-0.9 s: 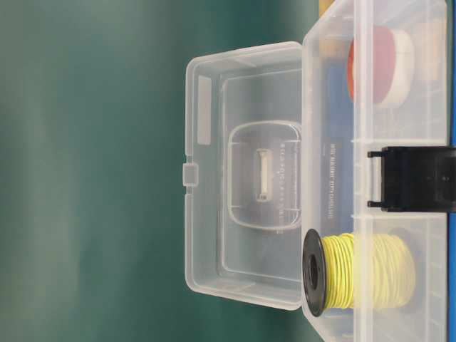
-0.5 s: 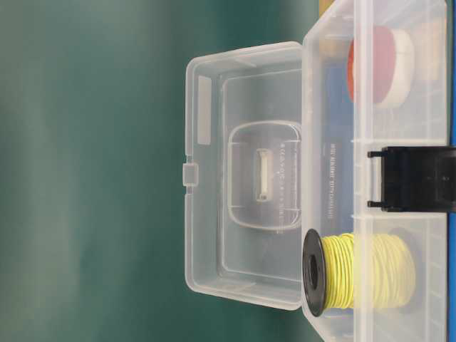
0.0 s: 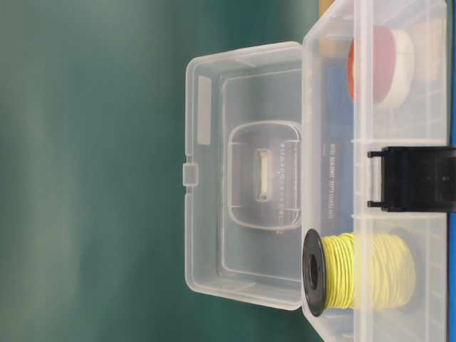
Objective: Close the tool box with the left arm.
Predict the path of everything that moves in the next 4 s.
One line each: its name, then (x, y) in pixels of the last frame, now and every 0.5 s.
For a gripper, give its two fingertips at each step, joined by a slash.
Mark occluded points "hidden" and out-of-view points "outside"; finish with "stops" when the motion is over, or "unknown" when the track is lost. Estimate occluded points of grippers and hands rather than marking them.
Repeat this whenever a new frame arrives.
translucent tool box lid: (244, 175) (244, 175) (244, 175) (243, 175) (234, 175) (224, 176) (260, 176) (303, 175) (303, 175)
black robot gripper: outside (125, 250)/(129, 253) (183, 220)/(187, 223) (205, 213)/(208, 217) (186, 212)/(190, 216) (170, 229)/(179, 240) (183, 277)/(193, 289) (197, 316)/(204, 324) outside

